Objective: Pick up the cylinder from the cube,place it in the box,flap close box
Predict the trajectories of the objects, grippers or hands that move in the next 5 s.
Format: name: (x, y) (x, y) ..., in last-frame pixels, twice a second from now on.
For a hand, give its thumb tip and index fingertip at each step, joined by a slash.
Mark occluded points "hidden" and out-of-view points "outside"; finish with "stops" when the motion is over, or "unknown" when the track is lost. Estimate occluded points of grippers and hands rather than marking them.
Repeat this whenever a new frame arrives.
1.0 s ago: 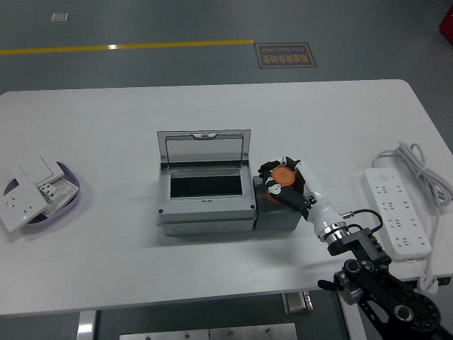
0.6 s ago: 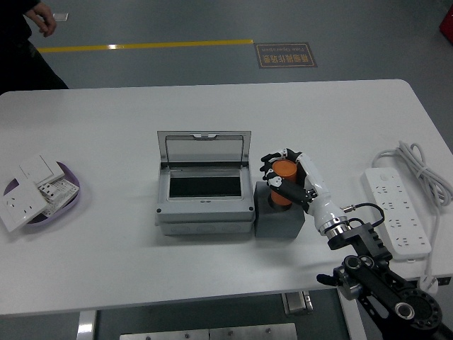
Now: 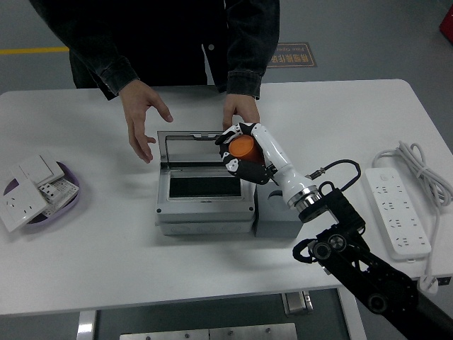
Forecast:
orange cylinder: (246, 153) (214, 169) (215, 174) (214, 176) (207, 191) hidden hidden hidden hidden hidden hidden
transparent box lid: (204, 147) (204, 147) (204, 148) (204, 147) (204, 147) (204, 148) (204, 149) (204, 151) (204, 165) (204, 177) (205, 181)
white and black robot hand: (226, 157)/(217, 142) (193, 183)/(184, 171) (195, 186)/(189, 174) (193, 187)/(184, 167) (176, 198)/(177, 169) (178, 135)/(182, 101) (203, 128)/(207, 103) (199, 158)/(199, 132) (201, 173)/(198, 145) (233, 152)/(223, 129) (295, 127)/(285, 102)
human hand on the left: (171, 120)/(151, 158) (182, 129)/(159, 163) (183, 129)/(159, 163) (181, 129)/(159, 162) (181, 128)/(159, 162) (182, 127)/(159, 162) (181, 128)/(159, 162) (180, 130)/(159, 162) (160, 124)/(143, 153) (68, 81)/(64, 106) outside
human hand on the right: (226, 127)/(249, 143) (232, 131)/(252, 160) (231, 130)/(251, 159) (231, 130)/(251, 160) (232, 129)/(251, 163) (232, 130)/(251, 163) (234, 128)/(251, 163) (235, 130)/(252, 161) (216, 127)/(235, 148) (127, 101)/(135, 115) outside

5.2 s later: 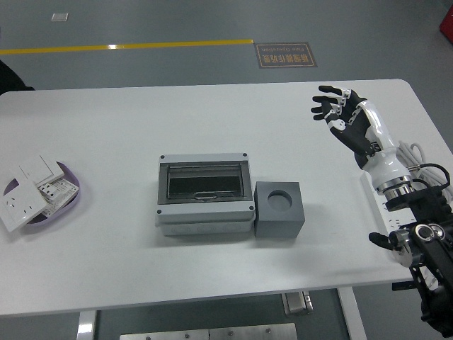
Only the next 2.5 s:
white and black robot hand: (327, 115)/(319, 88) (340, 129)/(332, 96) (330, 140)/(322, 110) (328, 141)/(322, 111) (324, 138)/(319, 107) (316, 137)/(311, 106)

